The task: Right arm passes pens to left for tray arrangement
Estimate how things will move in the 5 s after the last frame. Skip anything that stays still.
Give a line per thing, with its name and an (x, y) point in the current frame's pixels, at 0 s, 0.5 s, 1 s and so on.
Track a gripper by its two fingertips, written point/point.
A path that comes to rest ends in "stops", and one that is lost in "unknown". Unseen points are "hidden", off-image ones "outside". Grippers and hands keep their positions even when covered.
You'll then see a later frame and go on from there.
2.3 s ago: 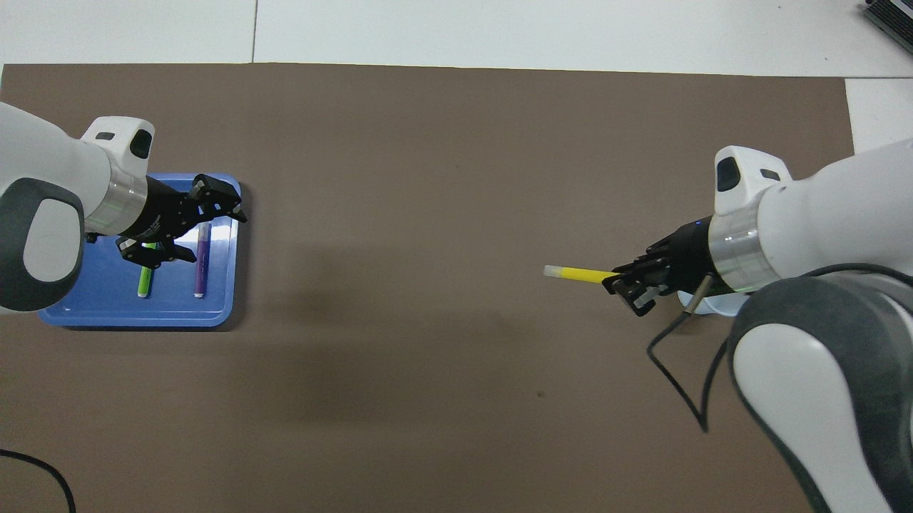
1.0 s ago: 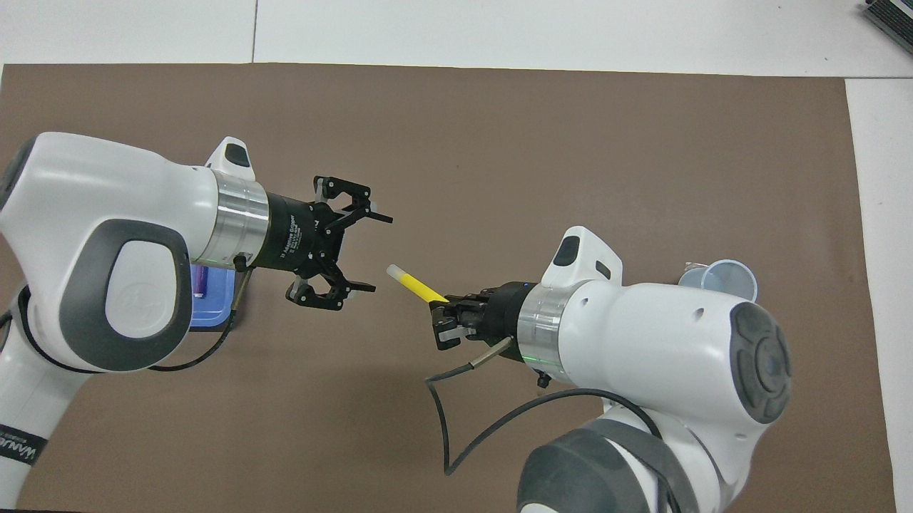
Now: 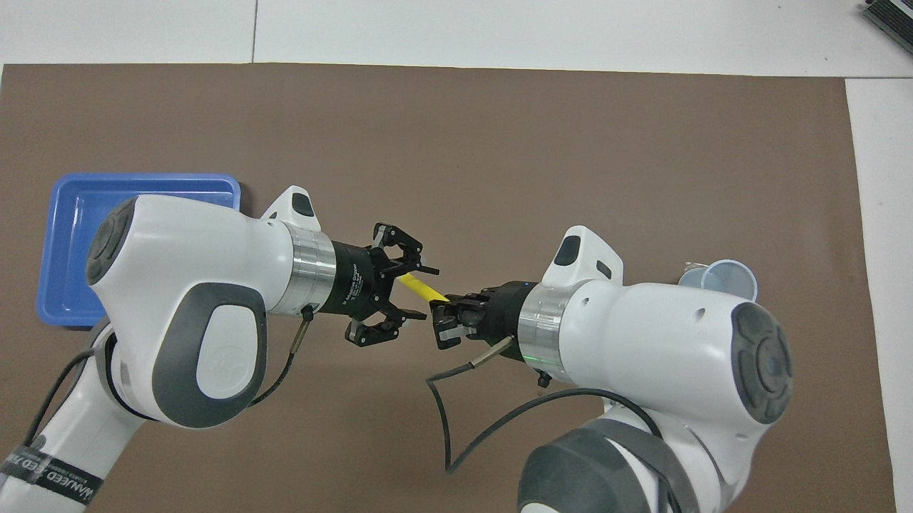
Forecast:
yellow pen: (424, 291) (426, 297) (425, 302) (364, 305) (234, 301) (97, 298) (65, 288) (78, 268) (95, 259) (105, 256) (108, 256)
robot's left gripper: (431, 270)/(420, 311) (429, 286)/(425, 299) (428, 293)/(424, 306) (385, 298)/(379, 309) (252, 302)/(241, 308) (108, 301)/(96, 303) (76, 284)/(64, 284) (86, 268)/(75, 268) (102, 261)/(92, 260) (107, 255)/(97, 254) (122, 257)/(72, 251)
robot's right gripper: (446, 303)/(435, 308) (445, 303)/(434, 308) (456, 300)/(425, 311) (516, 296)/(459, 313) (608, 286)/(551, 301) (662, 274)/(603, 287) (726, 227)/(664, 240) (730, 242)/(668, 254) (733, 252)/(671, 261) (745, 258)/(683, 265) (745, 263)/(682, 271)

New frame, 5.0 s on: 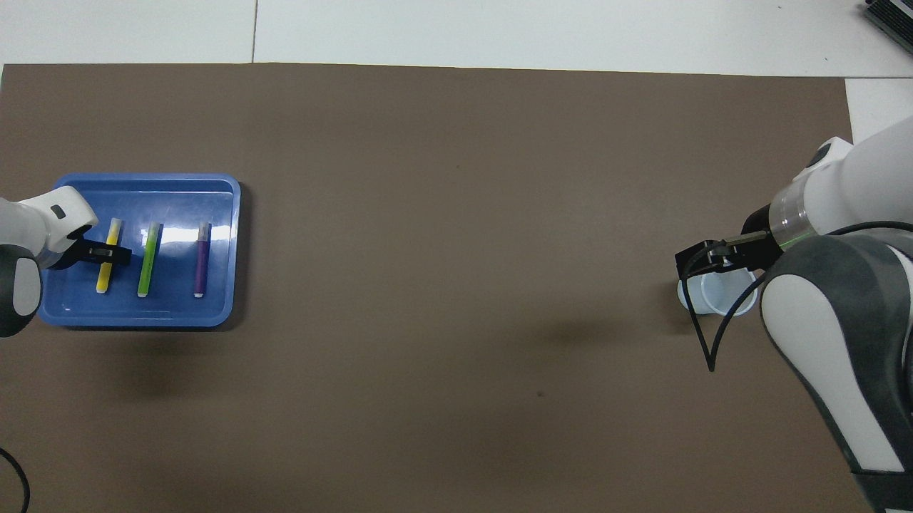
robot's left gripper: (123, 257)/(71, 251) (115, 250)/(60, 244) (97, 231)/(35, 229) (112, 207)/(44, 218) (126, 194)/(52, 209) (117, 224)/(31, 236) (58, 239)/outside (79, 258)/outside (107, 257)/(23, 273) (105, 252)/(22, 262) (93, 251)/(10, 263)
robot's right gripper: (745, 263)/(682, 271) (755, 258)/(691, 265) (770, 255)/(706, 260) (795, 245)/(727, 250) (808, 245)/(738, 250) stops

